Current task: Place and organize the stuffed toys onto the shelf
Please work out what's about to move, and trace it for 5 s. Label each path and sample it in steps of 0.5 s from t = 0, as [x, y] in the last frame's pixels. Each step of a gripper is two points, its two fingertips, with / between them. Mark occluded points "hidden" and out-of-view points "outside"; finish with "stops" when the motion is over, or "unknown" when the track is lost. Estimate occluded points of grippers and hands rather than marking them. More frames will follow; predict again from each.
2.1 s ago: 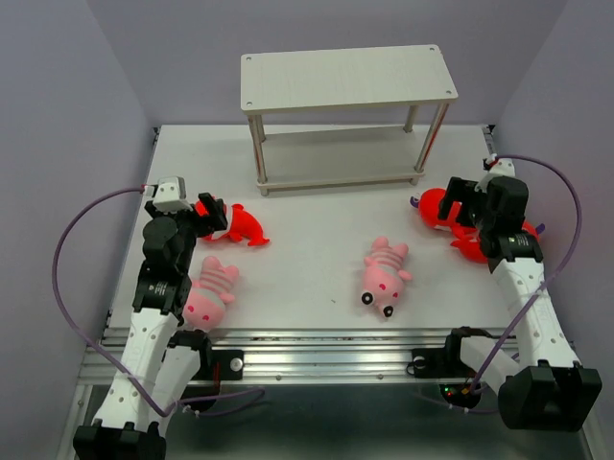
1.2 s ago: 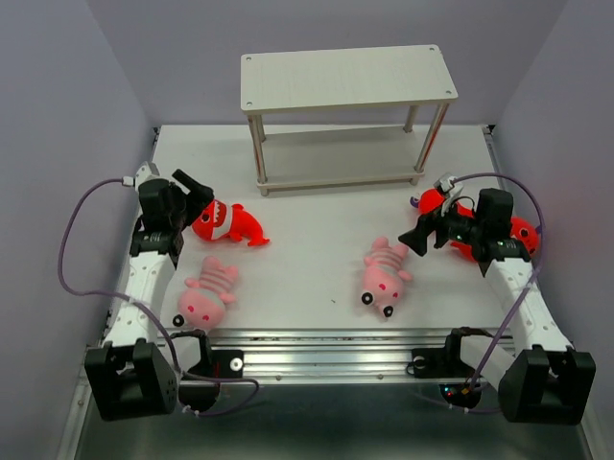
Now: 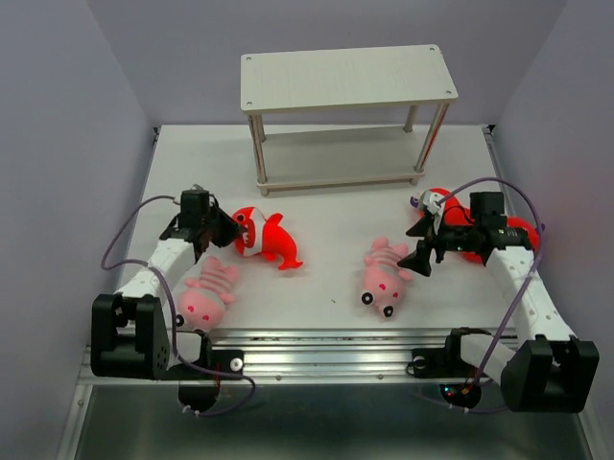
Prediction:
red shark plush: [264, 238] [324, 246] [357, 244] [366, 235] [380, 208] [387, 166] [392, 146] [394, 144] stops
robot's left gripper: [242, 230]/[243, 229] [317, 242]/[318, 240] [341, 239]/[342, 237] [334, 239]/[343, 227] [284, 207]/[305, 199] [225, 222]/[254, 220] [217, 233]/[246, 229] [218, 237]/[246, 232] [221, 240]/[247, 234] [226, 241]/[252, 238] [243, 246]/[268, 245]
robot's right gripper: [396, 262]/[405, 234] [369, 283]/[369, 250] [374, 253]/[380, 237] [375, 242]/[376, 242] [395, 214]/[396, 214] [401, 176]/[402, 176] [404, 159]/[405, 159] [404, 156]/[406, 156] [396, 155]/[415, 154] [398, 148]/[430, 144] [396, 209]/[418, 185]

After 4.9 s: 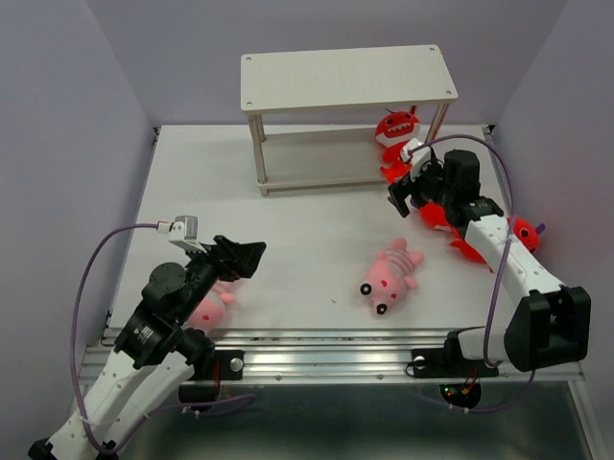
red shark plush: [451, 213] [451, 213] [452, 212] [460, 207] [461, 207] [461, 202] [447, 203] [398, 217] [380, 229] [376, 232] [339, 215]
robot's left gripper: [239, 243]/[264, 242] [254, 254]/[276, 254] [254, 254]/[275, 254] [255, 254]/[276, 254] [257, 255]/[278, 255] [258, 256]/[279, 256] [281, 256]/[299, 260] [326, 243]/[345, 255] [353, 231]/[373, 245] [365, 239]/[365, 239] [336, 226]/[336, 226]
robot's right gripper: [390, 198]/[413, 175] [415, 227]/[437, 204] [430, 214]/[438, 207] [447, 199]/[449, 198] [439, 209]/[465, 191] [459, 199]/[459, 199] [445, 193]/[446, 193] [401, 206]/[401, 206] [387, 221]/[387, 221] [383, 224]/[383, 224] [385, 215]/[396, 197]

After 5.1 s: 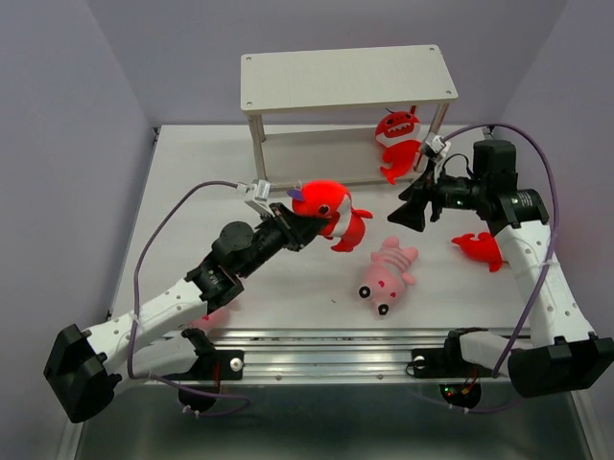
red shark plush: [330, 211] [332, 220] [337, 215] [337, 205] [346, 167] [347, 140] [357, 140] [359, 147] [364, 151] stops
robot's left gripper: [325, 219]/[325, 219] [322, 228]/[323, 227] [330, 217]/[330, 216] [308, 220]/[317, 205] [234, 221]/[256, 215] [221, 237]/[245, 231] [221, 241]/[245, 235] [221, 241]/[244, 235] [222, 242]/[245, 236] [229, 245]/[251, 238] [215, 274]/[237, 251]
robot's right gripper: [387, 217]/[398, 197] [371, 248]/[380, 220] [352, 243]/[361, 218] [353, 222]/[354, 219] [362, 189]/[365, 187] [358, 157]/[360, 156] [367, 158]/[370, 157] [362, 164]/[376, 158] [362, 159]/[385, 150] [363, 170]/[392, 153] [367, 267]/[378, 239]

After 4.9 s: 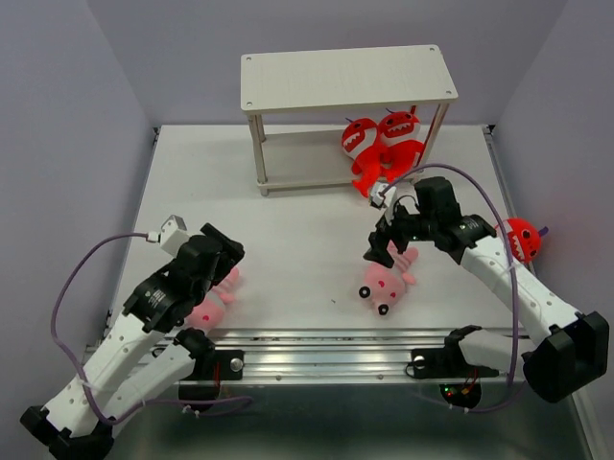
red shark plush: [502, 242] [502, 242] [502, 242] [502, 242] [502, 242] [506, 241] [479, 234] [397, 258] [375, 264] [369, 262] [345, 248]
robot's left gripper: [218, 267]/[240, 246] [209, 277]/[232, 252] [201, 271]/[224, 248] [225, 244]/[251, 226] [268, 237]/[288, 236] [275, 244]/[292, 246] [298, 251]/[317, 254] [331, 238]/[351, 243] [346, 256]/[368, 256] [366, 255]/[366, 255] [338, 242]/[338, 242]
robot's right gripper: [363, 255]/[375, 227] [374, 270]/[385, 243] [375, 273]/[387, 246] [432, 219]/[464, 204] [497, 240]/[532, 226] [508, 239]/[514, 236] [489, 229]/[489, 229] [394, 252]/[394, 252] [372, 259]/[372, 259] [375, 259]/[376, 257] [365, 257]/[375, 224]

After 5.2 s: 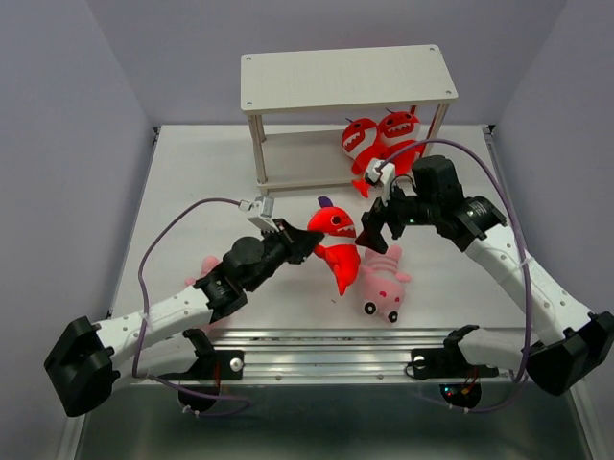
red shark plush: [336, 242] [329, 226] [335, 207] [341, 186] [331, 171] [325, 146] [325, 154] stops
robot's left gripper: [321, 232]/[321, 232] [312, 214]/[312, 214] [311, 212]/[314, 212] [247, 215]/[273, 211] [218, 246]/[240, 241] [214, 251]/[234, 245] [215, 253]/[233, 247] [215, 253]/[233, 248] [216, 253]/[234, 248] [217, 256]/[236, 248] [221, 283]/[247, 260]
robot's right gripper: [355, 241]/[369, 212] [336, 242]/[347, 225] [340, 231]/[340, 231] [353, 194]/[353, 194] [342, 181]/[342, 180] [332, 158]/[333, 158] [327, 166]/[339, 158] [323, 166]/[342, 154] [324, 157]/[351, 139] [366, 178]/[390, 156] [368, 245]/[382, 222]

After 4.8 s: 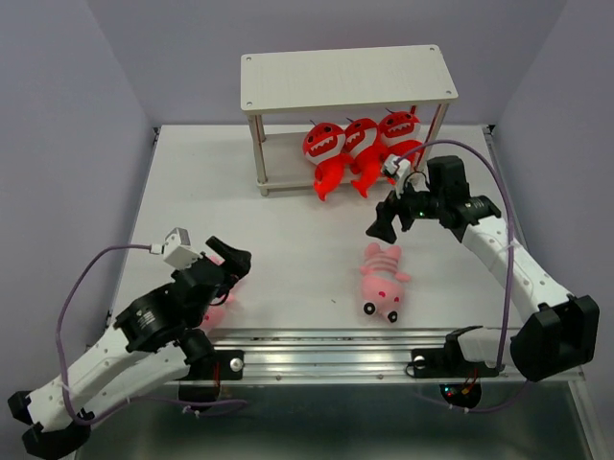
pink striped plush: [207, 296] [207, 296] [207, 295] [208, 291] [212, 285] [302, 256] [336, 267] [340, 227] [356, 224] [351, 215] [362, 162]
robot's left gripper: [224, 272]/[248, 254] [209, 278]/[233, 253] [202, 267]/[223, 244] [212, 267]/[224, 254] [230, 258]/[230, 258] [312, 251]/[312, 251] [349, 265]/[349, 265] [347, 228]/[347, 228] [366, 218]/[366, 218] [381, 214]/[381, 214] [337, 192]/[359, 214]
robot's right gripper: [365, 230]/[380, 207] [371, 250]/[384, 226] [373, 254]/[387, 230] [373, 256]/[386, 233] [374, 256]/[387, 232] [367, 237]/[374, 215] [359, 212]/[377, 211] [353, 212]/[366, 227] [351, 202]/[357, 224] [355, 215]/[356, 216] [368, 164]/[370, 164]

